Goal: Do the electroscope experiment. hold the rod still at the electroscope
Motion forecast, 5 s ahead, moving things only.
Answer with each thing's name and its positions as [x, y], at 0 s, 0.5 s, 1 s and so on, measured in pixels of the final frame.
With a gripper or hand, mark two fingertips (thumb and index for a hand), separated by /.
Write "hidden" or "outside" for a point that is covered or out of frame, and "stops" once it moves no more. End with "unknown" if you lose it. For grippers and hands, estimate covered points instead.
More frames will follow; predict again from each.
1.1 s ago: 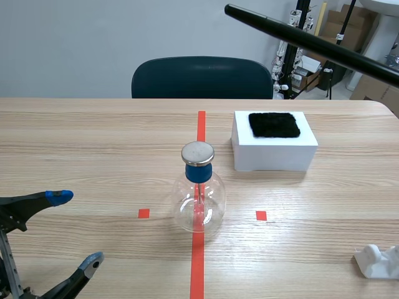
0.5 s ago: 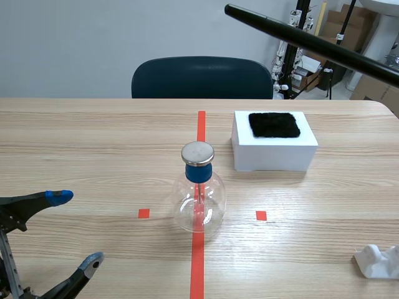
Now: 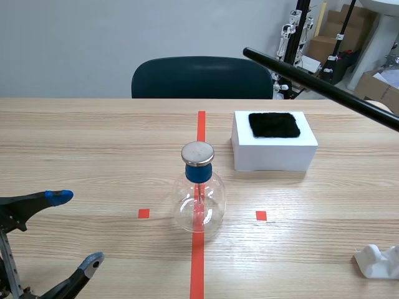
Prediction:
black rubber rod: [348, 99] [343, 86] [339, 66] [292, 92] [288, 106] [283, 120] [280, 128] stops
human hand: outside outside outside outside outside outside outside outside [139, 73]/[152, 73] [183, 107]/[197, 106] [183, 114]/[201, 110]
robot's right gripper: outside outside outside [378, 107]/[382, 98] [371, 113]/[374, 104] [357, 134]/[359, 126] stops

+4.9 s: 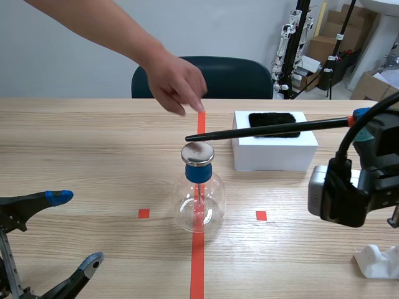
black rubber rod: [279, 128] [279, 128] [279, 128] [279, 128] [285, 121] [297, 140] [287, 183] [285, 197] stops
robot's right gripper: [356, 134]/[358, 126] [356, 134]/[358, 126] [356, 134]/[358, 126] [356, 134]/[358, 126] [365, 131]/[368, 123] [398, 161]/outside outside outside stops

